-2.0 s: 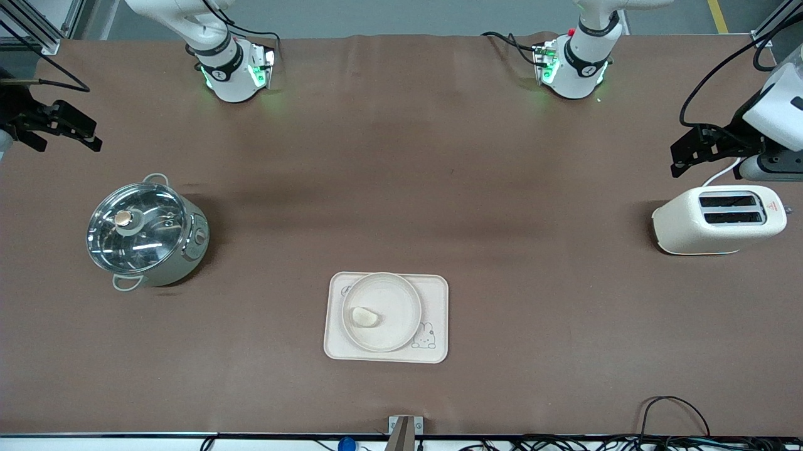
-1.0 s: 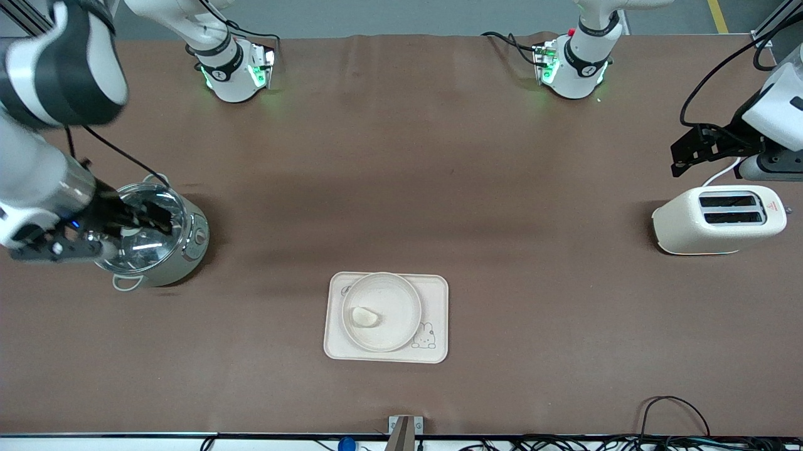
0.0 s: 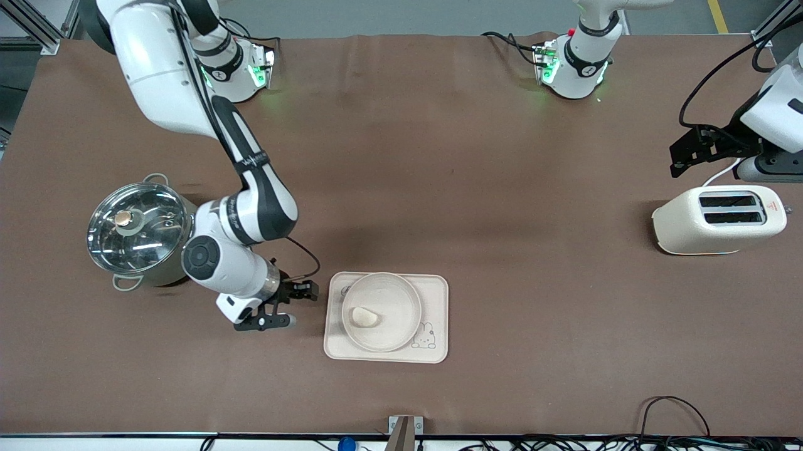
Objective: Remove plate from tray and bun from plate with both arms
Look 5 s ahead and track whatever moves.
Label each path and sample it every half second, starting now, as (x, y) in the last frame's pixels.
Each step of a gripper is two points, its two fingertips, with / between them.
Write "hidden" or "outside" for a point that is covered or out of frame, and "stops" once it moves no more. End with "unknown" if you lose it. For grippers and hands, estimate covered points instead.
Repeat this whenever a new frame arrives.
round cream plate: (381, 311) (381, 311) (381, 311) (381, 311) (381, 311) (388, 300) (404, 263) (421, 210) (409, 210) stops
small pale bun: (364, 317) (364, 317) (364, 317) (364, 317) (364, 317) (370, 308) (387, 271) (408, 219) (397, 219) stops
robot's left gripper: (675, 173)/(733, 175) (675, 173)/(733, 175) (675, 173)/(732, 175) (675, 173)/(732, 175) (675, 173)/(732, 175) (674, 173)/(732, 175) (674, 173)/(732, 175) (674, 173)/(732, 175) (674, 173)/(732, 175) (668, 170)/(725, 172) (548, 192)/(594, 192)
robot's right gripper: (290, 300)/(315, 298) (320, 311)/(337, 311) (328, 311)/(343, 311) (338, 309)/(350, 309) (345, 309)/(346, 309) (348, 309)/(349, 309) (372, 260)/(374, 260) (386, 217)/(387, 216) (371, 219)/(379, 217) (315, 237)/(346, 229) (173, 224)/(214, 219)

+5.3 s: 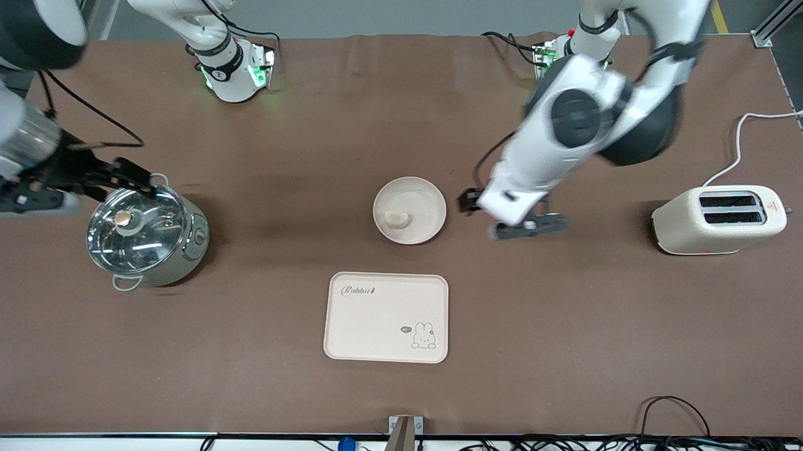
small pale bun: (397, 219) (397, 219) hidden hidden hidden (445, 243) (517, 266) (571, 293) (608, 314) stops
robot's left gripper: (469, 211)/(511, 205) (390, 218)/(423, 208) (385, 217)/(415, 207) (387, 219)/(405, 212) (395, 219)/(397, 218) (441, 229)/(445, 229) (533, 261)/(536, 261) (555, 281)/(573, 283) (564, 291)/(602, 293) (616, 249)/(665, 249) (656, 171)/(711, 170)
robot's right gripper: (111, 199)/(155, 196) (60, 189)/(110, 182) (57, 186)/(107, 180) (69, 184)/(119, 177) (68, 185)/(118, 178) (64, 184)/(115, 178) (66, 185)/(117, 178) (74, 188)/(124, 180) (87, 193)/(137, 185) (96, 200)/(146, 191) (118, 203)/(167, 195)

